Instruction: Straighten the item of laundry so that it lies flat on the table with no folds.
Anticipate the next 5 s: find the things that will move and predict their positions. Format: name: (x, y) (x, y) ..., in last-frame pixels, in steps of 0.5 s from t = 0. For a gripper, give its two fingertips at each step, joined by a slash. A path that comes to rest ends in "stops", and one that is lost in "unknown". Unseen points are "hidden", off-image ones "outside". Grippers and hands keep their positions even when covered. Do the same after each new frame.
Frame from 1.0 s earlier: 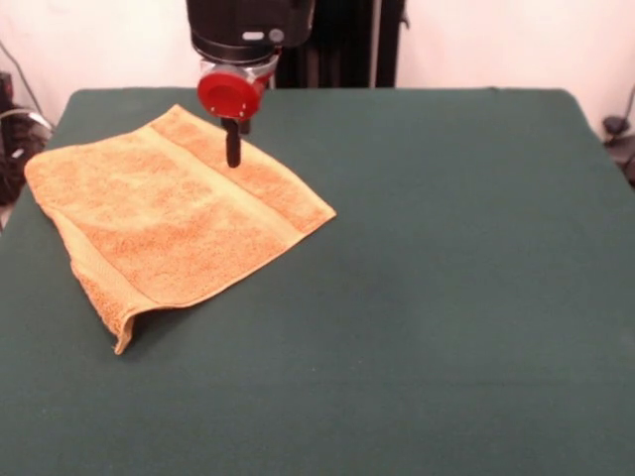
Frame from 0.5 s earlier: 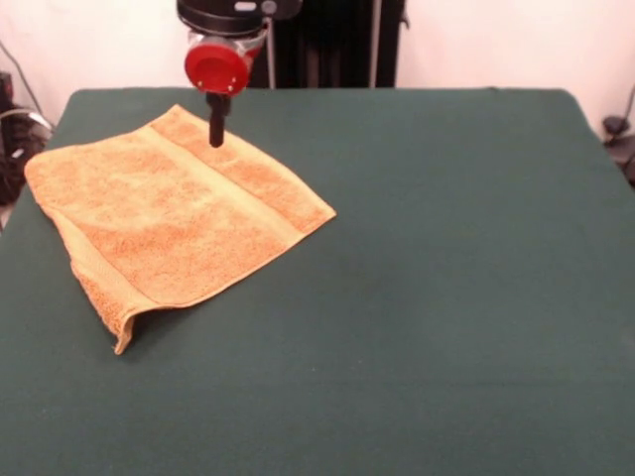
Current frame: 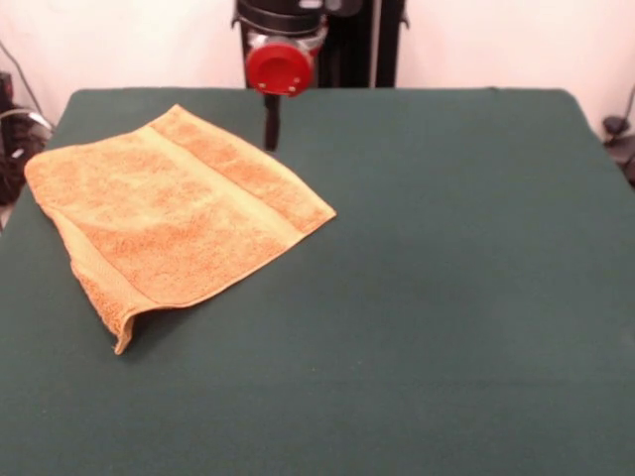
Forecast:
gripper: (253, 144)/(256, 120) (286, 168)/(287, 145) (276, 200)/(277, 177) (301, 222)/(301, 198) (326, 225)/(326, 201) (323, 223)/(323, 199) (322, 220)/(322, 196) (320, 213)/(320, 189) (315, 212)/(316, 188) (304, 212)/(306, 188) (307, 212)/(309, 188)

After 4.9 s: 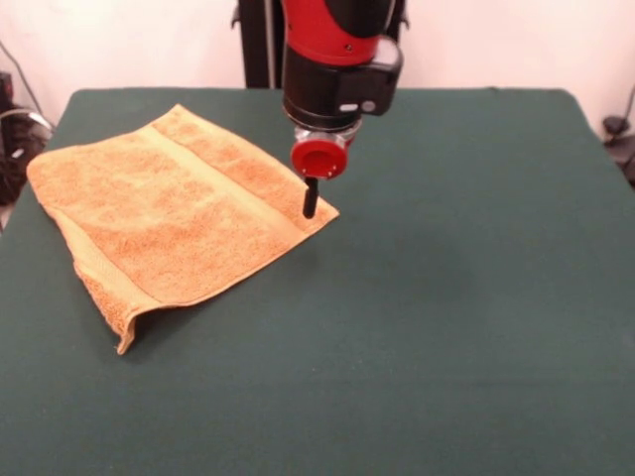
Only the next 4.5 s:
gripper: (305, 212)/(307, 188) (313, 218)/(315, 194) (312, 224)/(313, 199) (310, 217)/(310, 211) (309, 214)/(309, 214) (327, 202)/(327, 202) (379, 169)/(379, 169) (386, 170)/(386, 153) (343, 164)/(344, 141) (204, 159)/(211, 135)

